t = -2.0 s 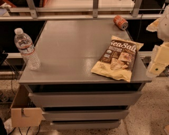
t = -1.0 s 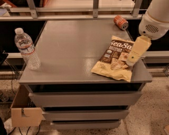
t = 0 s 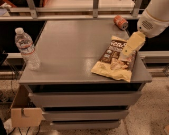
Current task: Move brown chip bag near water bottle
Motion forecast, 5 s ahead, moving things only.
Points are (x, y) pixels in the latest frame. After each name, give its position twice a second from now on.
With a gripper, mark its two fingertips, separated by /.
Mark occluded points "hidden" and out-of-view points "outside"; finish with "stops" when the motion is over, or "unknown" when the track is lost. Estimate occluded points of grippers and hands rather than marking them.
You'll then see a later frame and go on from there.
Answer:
brown chip bag: (118, 59) (118, 59) (118, 59) (118, 59) (118, 59) (119, 60) (119, 60) (120, 59) (120, 59) (127, 53) (135, 47)
robot gripper: (121, 57)/(138, 50) (113, 54)/(138, 50) (105, 51)/(139, 50) (98, 50)/(137, 52) (93, 52)/(132, 57) (98, 57)/(131, 59) (103, 60)/(130, 60) (105, 60)/(130, 59) (107, 60)/(129, 59) (118, 54)/(133, 54) (129, 46)/(141, 46)

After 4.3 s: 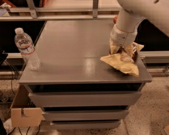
brown chip bag: (124, 55) (132, 49) (133, 44) (131, 41) (128, 38) (111, 39) (95, 41) (82, 42) (74, 42) (67, 43) (62, 45)
robot gripper: (114, 56)/(130, 57) (126, 48)/(138, 49) (128, 43)/(140, 43) (126, 40)/(137, 40) (124, 36)/(135, 36) (106, 38)/(116, 38) (89, 40)/(99, 40) (75, 41)/(85, 40) (66, 41)/(76, 40) (59, 42)/(68, 40) (53, 45)/(63, 43)

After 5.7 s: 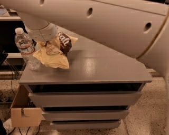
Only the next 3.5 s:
brown chip bag: (55, 49) (53, 49) (50, 50) (48, 51) (48, 52) (47, 53) (48, 53) (50, 52)
clear water bottle: (28, 50) (28, 50) (28, 50) (27, 50) (24, 51) (21, 52) (22, 52) (23, 52)
robot gripper: (46, 48)/(56, 46) (44, 49)/(54, 47) (41, 49)/(51, 47) (38, 50)/(53, 47) (34, 52)/(61, 45) (29, 53)/(69, 43) (30, 53)/(73, 41) (33, 52)/(76, 38)

